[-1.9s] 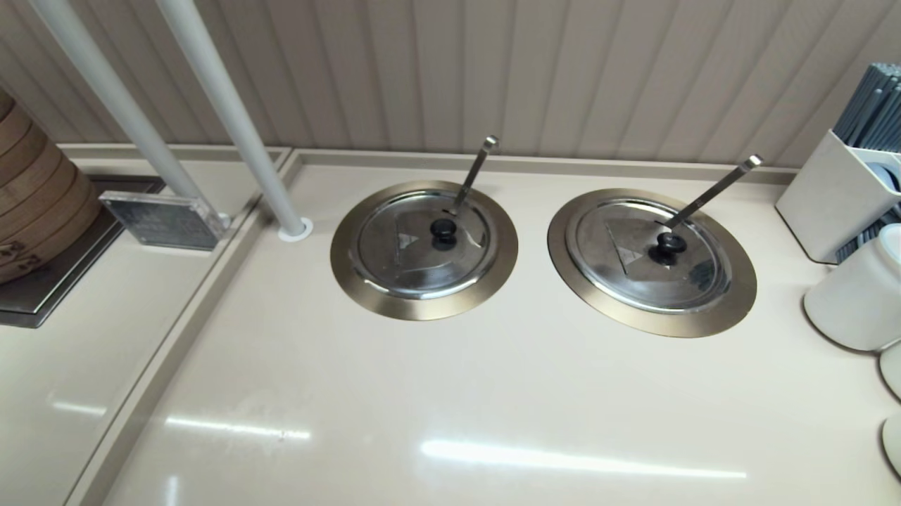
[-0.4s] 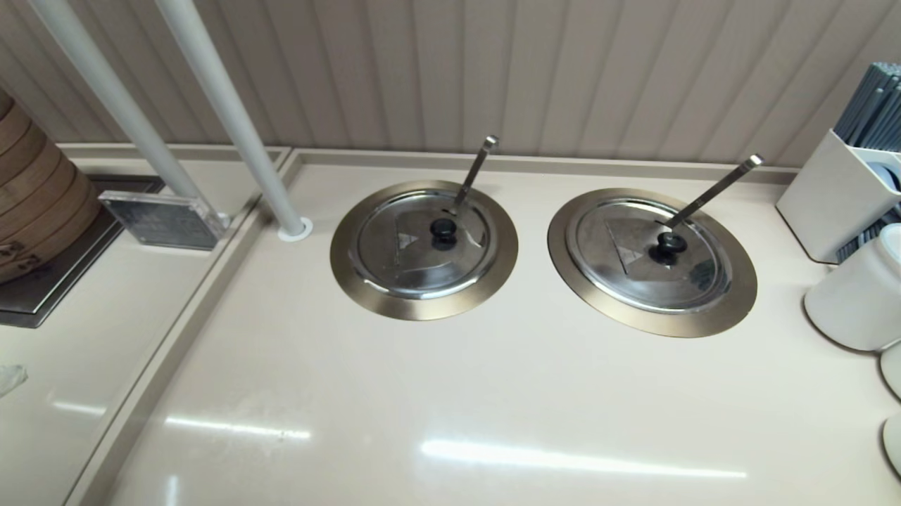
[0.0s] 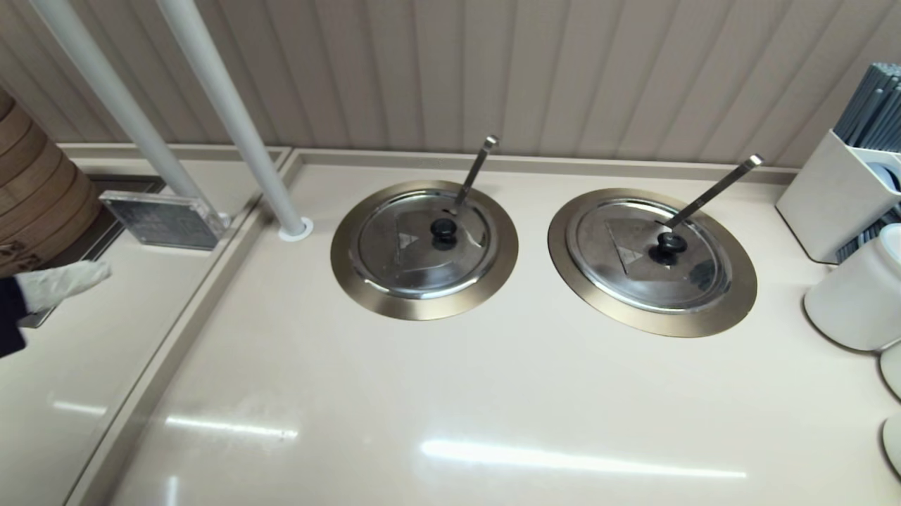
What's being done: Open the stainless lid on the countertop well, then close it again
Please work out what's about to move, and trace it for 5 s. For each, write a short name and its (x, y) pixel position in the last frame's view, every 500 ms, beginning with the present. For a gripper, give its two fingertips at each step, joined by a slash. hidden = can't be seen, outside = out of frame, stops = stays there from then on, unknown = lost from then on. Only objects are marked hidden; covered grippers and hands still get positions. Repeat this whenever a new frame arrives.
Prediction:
robot's left gripper: (105, 278)/(108, 278) (336, 181)/(338, 181) (409, 193)/(431, 193) (407, 203)/(454, 202) (407, 214)/(462, 216) (397, 228)/(454, 227) (396, 229)/(454, 228) (398, 229)/(456, 228) (400, 235)/(458, 234) (393, 234)/(450, 233) (389, 230)/(446, 228)

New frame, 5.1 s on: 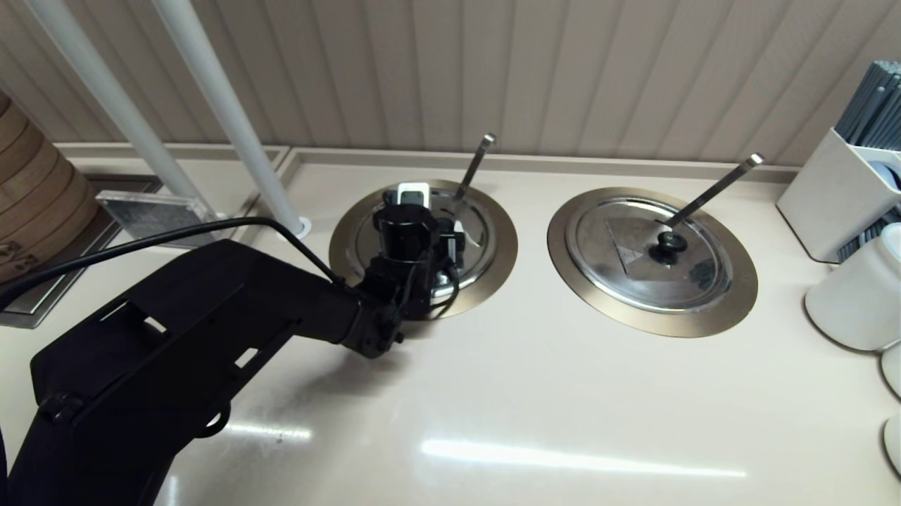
hinged stainless lid with black knob: (436, 235) (432, 233) (427, 231) (422, 228) (416, 226) (408, 223) (398, 220) (390, 217) (389, 216) (389, 216) hidden
robot's left gripper: (388, 229)/(446, 227) (384, 219)/(443, 217) (377, 211)/(437, 208) (368, 204)/(428, 199) (352, 197)/(413, 191) (335, 190)/(397, 182) (320, 183)/(382, 176) (307, 176)/(370, 168) (266, 148)/(333, 138) (343, 151)/(410, 133) (397, 177)/(464, 164)

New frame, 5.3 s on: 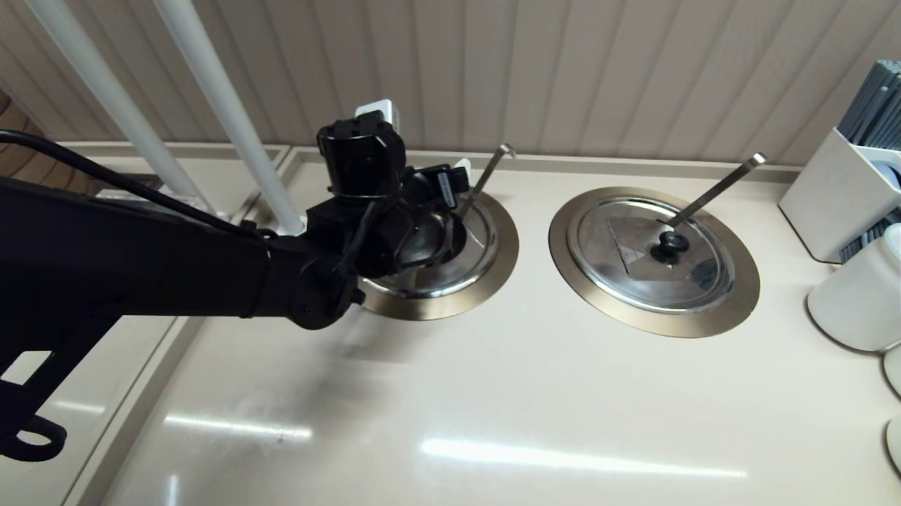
hinged stainless lid with black knob: hidden (380, 216) (368, 222) (360, 225) stops
steel ladle with hooked handle: (465, 207) (465, 207) (465, 207) (466, 207) (467, 207) (467, 207) (467, 207) (467, 207) (466, 204) (458, 191) (450, 183)
robot's left gripper: (393, 182)/(459, 169) (366, 184)/(431, 175) (376, 180)/(440, 173) (385, 196)/(448, 203) (417, 197)/(475, 205) (432, 194)/(488, 200) (438, 202)/(492, 210) (449, 200)/(482, 205) (465, 204)/(468, 204) (459, 190)/(462, 190) (451, 183)/(454, 183)

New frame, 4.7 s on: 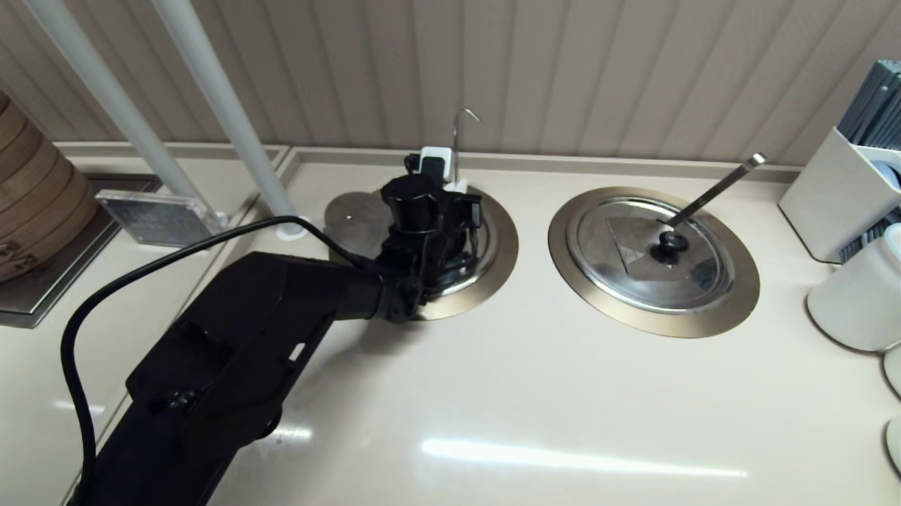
steel ladle with hooked handle: (455, 186) (448, 182) (441, 178) (435, 174) (430, 171) (427, 168) (427, 179) (430, 183) (434, 182) (432, 181) (428, 191)
robot's left gripper: (455, 185)/(457, 185) (447, 181)/(450, 181) (439, 187)/(442, 187) (436, 182)/(439, 182) (426, 190)/(429, 190) (427, 168)/(430, 168) (422, 167)/(425, 167) (423, 193)/(426, 193) (436, 194)/(439, 195) (429, 181)/(432, 181) (422, 194)/(425, 195)

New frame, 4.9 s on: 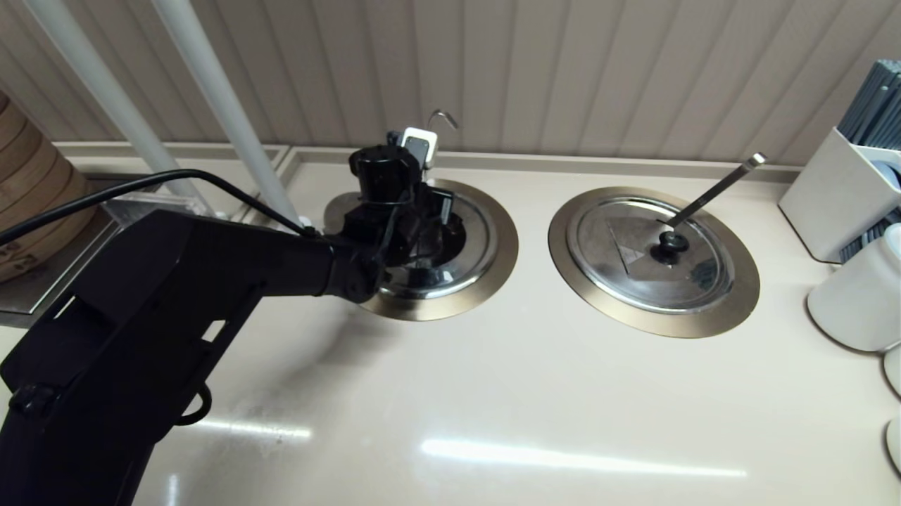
steel ladle with hooked handle: (427, 187) (432, 201) (438, 188) (428, 183) (418, 183) (417, 193) (440, 193) (454, 192) stops
robot's left gripper: (423, 184)/(425, 185) (429, 210)/(432, 211) (442, 197)/(445, 198) (427, 182)/(430, 182) (417, 182)/(419, 183) (418, 201)/(421, 202) (443, 208)/(446, 209) (452, 204)/(455, 205) (454, 201)/(456, 202) (444, 201)/(468, 206) (436, 199)/(480, 206)

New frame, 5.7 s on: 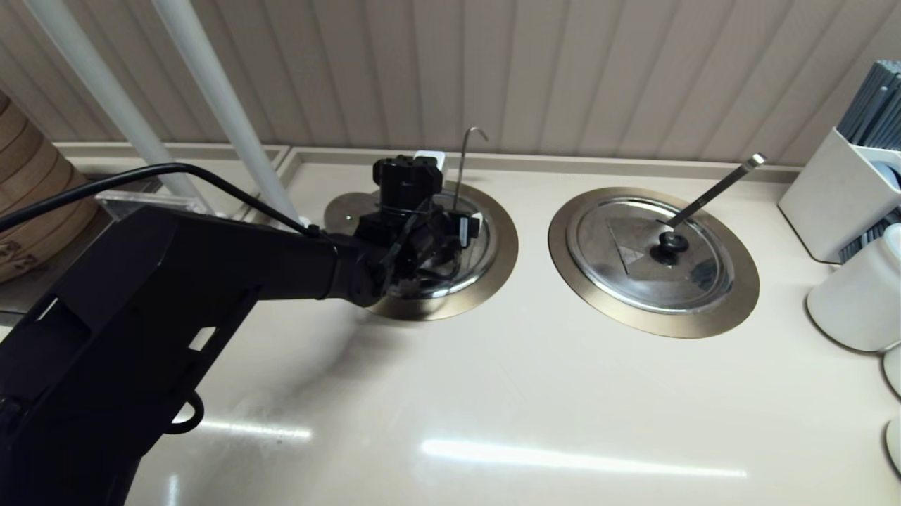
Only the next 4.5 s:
robot's left gripper: (418, 213)/(472, 219) (377, 204)/(439, 201) (308, 191)/(375, 171) (303, 228)/(366, 200) (308, 234)/(367, 204) (302, 235)/(359, 203) (300, 236)/(351, 201) (301, 240)/(348, 202) (305, 241)/(349, 201) (313, 241)/(353, 201)

